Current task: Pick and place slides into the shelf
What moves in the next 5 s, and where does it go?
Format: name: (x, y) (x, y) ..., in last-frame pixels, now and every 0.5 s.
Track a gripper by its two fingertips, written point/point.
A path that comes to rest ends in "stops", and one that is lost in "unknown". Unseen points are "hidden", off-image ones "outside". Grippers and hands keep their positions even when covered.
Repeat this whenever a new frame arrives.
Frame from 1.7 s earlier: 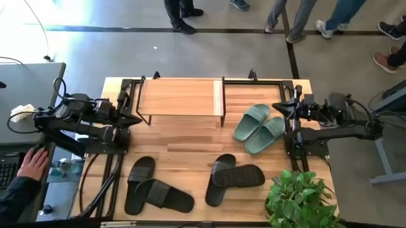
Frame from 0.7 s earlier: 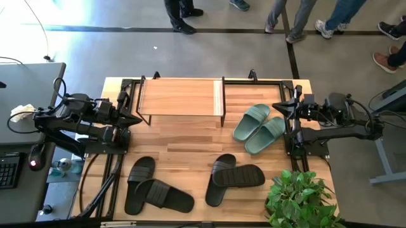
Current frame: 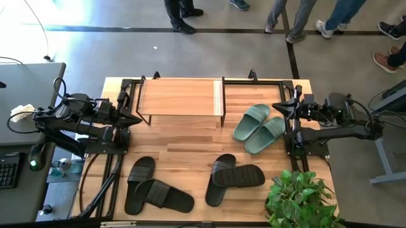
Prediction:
robot's left gripper: (144, 121)/(144, 121) (144, 121)/(144, 121) (144, 121)/(144, 121) (145, 118)/(145, 118) (138, 119)/(138, 119) (159, 133)/(159, 133) (168, 148)/(168, 148) (170, 146)/(170, 146) (171, 150)/(171, 150) (169, 155)/(169, 155) (168, 155)/(168, 155)
robot's right gripper: (270, 105)/(270, 105) (270, 105)/(270, 105) (270, 105)/(270, 105) (270, 105)/(270, 105) (270, 105)/(270, 105) (270, 105)/(270, 105) (271, 105)/(271, 105) (272, 101)/(272, 101) (270, 97)/(270, 97) (252, 102)/(252, 102) (245, 115)/(246, 114)

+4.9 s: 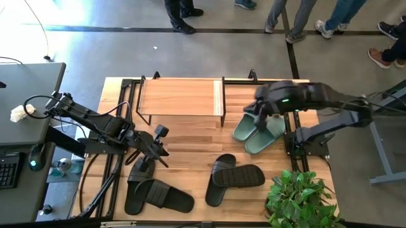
green slide sandal: (251, 122) (251, 122) (251, 122) (251, 122) (251, 122) (252, 121) (252, 120) (242, 104) (223, 86) (199, 82) (190, 88)
robot's right gripper: (243, 111)/(243, 111) (247, 121)/(252, 116) (255, 124)/(260, 119) (258, 121)/(262, 116) (260, 120)/(263, 117) (261, 118)/(261, 118) (262, 112)/(262, 112) (253, 98)/(253, 98) (233, 72)/(233, 72) (207, 68)/(207, 68) (197, 79)/(197, 79)

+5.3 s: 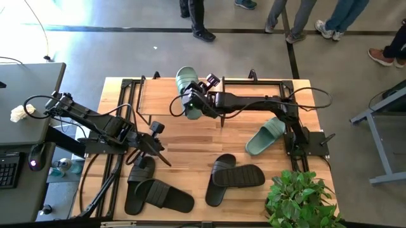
green slide sandal: (189, 93) (190, 96) (189, 97) (189, 98) (188, 100) (187, 102) (187, 103) (188, 106) stops
robot's left gripper: (164, 149)/(164, 149) (165, 149)/(165, 149) (165, 149)/(165, 149) (165, 150)/(165, 150) (164, 149)/(164, 150) (164, 149)/(164, 149) (163, 150)/(163, 150) (163, 151)/(163, 151) (162, 152)/(162, 152) (165, 145)/(165, 146) (172, 120)/(172, 121)
robot's right gripper: (197, 83)/(197, 83) (198, 86)/(198, 86) (198, 87)/(198, 87) (196, 88)/(198, 87) (191, 90)/(194, 88) (189, 92)/(192, 90) (189, 97)/(191, 93) (189, 98)/(190, 94) (190, 101)/(192, 97) (193, 110)/(194, 105) (207, 111)/(208, 106)

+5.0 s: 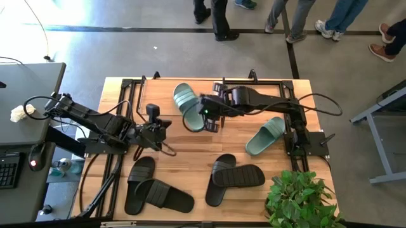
green slide sandal: (265, 136) (265, 136) (265, 136) (265, 136) (265, 136) (265, 136) (265, 136) (263, 133) (261, 130) (256, 123) (244, 117)
robot's right gripper: (207, 111)/(208, 106) (215, 120)/(217, 116) (237, 128)/(240, 125) (263, 136)/(266, 133) (273, 135)/(277, 133) (273, 136)/(276, 133) (273, 134)/(276, 132) (272, 129)/(273, 128) (270, 122)/(270, 122) (265, 120)/(265, 120) (254, 110)/(254, 110)

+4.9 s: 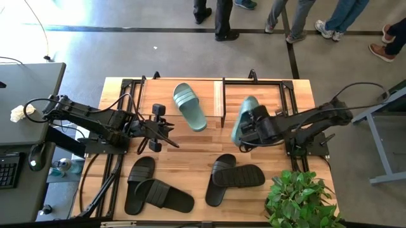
green slide sandal: (246, 121) (233, 99) (213, 92) (207, 94) (208, 95) (209, 98) (208, 99) (208, 99) stops
robot's left gripper: (174, 125)/(174, 128) (173, 119)/(173, 122) (170, 113)/(170, 115) (172, 110)/(172, 112) (176, 111)/(176, 114) (176, 108)/(176, 110) (176, 103)/(177, 105) (176, 96)/(176, 98) (175, 95)/(176, 97) stops
robot's right gripper: (257, 114)/(257, 114) (241, 87)/(241, 87) (217, 81)/(217, 81) (211, 83)/(211, 83) (211, 84)/(211, 84) (211, 87)/(211, 87) (209, 92)/(209, 92) (209, 91)/(209, 91) (211, 89)/(211, 89) (215, 83)/(215, 83) (216, 86)/(216, 86)

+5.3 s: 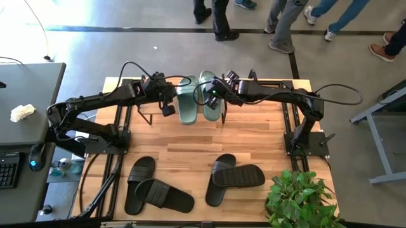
robot's left gripper: (176, 93)/(177, 95) (176, 94)/(176, 96) (172, 94)/(172, 96) (174, 103)/(174, 105) (171, 131)/(170, 134) (167, 147)/(166, 149) (159, 161)/(157, 164) (162, 164)/(160, 166) (166, 166)/(165, 168) (168, 184)/(167, 187) (168, 186)/(167, 188)
robot's right gripper: (215, 88)/(215, 87) (212, 91)/(214, 88) (210, 90)/(213, 85) (213, 98)/(216, 92) (215, 138)/(216, 131) (218, 152)/(221, 146) (223, 151)/(228, 147) (229, 145)/(234, 140) (220, 142)/(222, 135) (216, 160)/(216, 154) (219, 169)/(220, 163)

